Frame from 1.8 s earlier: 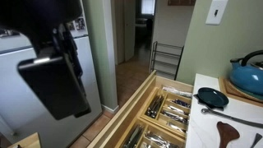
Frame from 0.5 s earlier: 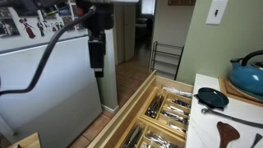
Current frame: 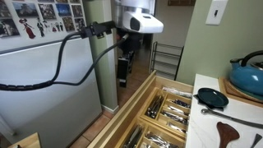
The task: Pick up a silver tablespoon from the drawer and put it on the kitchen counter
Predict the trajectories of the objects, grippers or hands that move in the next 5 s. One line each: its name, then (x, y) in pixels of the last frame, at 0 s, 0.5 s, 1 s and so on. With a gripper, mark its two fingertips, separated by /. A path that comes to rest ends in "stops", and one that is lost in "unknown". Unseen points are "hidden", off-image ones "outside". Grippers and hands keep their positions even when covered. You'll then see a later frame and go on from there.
gripper: (124, 87)/(128, 73) (129, 89)/(135, 77) (130, 89)/(135, 77) (140, 95)/(146, 85) (155, 117)/(163, 108) (156, 117)/(165, 108) (166, 119)/(171, 109) (171, 119)/(172, 111) (175, 120)/(175, 112) (175, 122)/(175, 114) (176, 121)/(176, 115)

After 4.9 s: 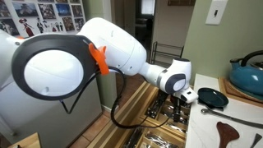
gripper: (176, 122)/(176, 115) (176, 120)/(176, 115) (176, 120)/(176, 116) (176, 118)/(176, 116) (177, 116)/(177, 116) (177, 115)/(177, 115) (179, 115)/(179, 113) (179, 120)/(178, 113) (178, 119)/(177, 117) (177, 119)/(177, 119) (178, 121)/(177, 117)

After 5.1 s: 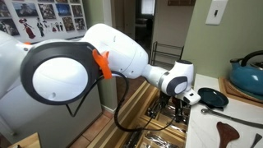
gripper: (178, 122)/(177, 116) (178, 120)/(178, 119) (177, 121)/(177, 119) (178, 121)/(177, 113) (178, 121)/(177, 114) (177, 119)/(176, 114) (177, 118)/(176, 114) (176, 116)/(176, 116) (177, 115)/(177, 115) (180, 114)/(179, 112) (182, 116)/(179, 107)

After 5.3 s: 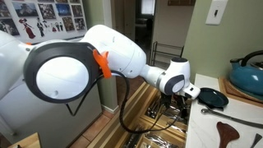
silver tablespoon: (175, 117) (175, 117) (175, 117) (176, 116) (176, 113) (172, 110) (167, 109) (169, 108) (184, 116) (199, 128) (217, 125)
gripper: (183, 117)/(179, 105) (184, 118)/(180, 109) (186, 118)/(183, 110) (185, 113)/(185, 112) (186, 110)/(185, 109) (183, 109)/(183, 108) (172, 111)/(171, 110) (179, 111)/(178, 111) (199, 120)/(199, 120) (211, 137)/(211, 136) (231, 131)/(231, 130)

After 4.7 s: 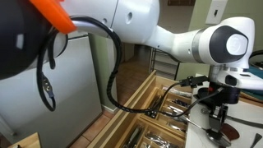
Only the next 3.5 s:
silver tablespoon: (204, 130) (229, 120) (230, 121) (227, 122) stops
gripper: (216, 138)/(216, 137) (243, 126)/(243, 125) (243, 127)/(243, 126) (240, 128)/(240, 124) (241, 124)/(239, 110) (228, 107)/(228, 92) (209, 101)/(209, 89) (191, 102)/(191, 91)

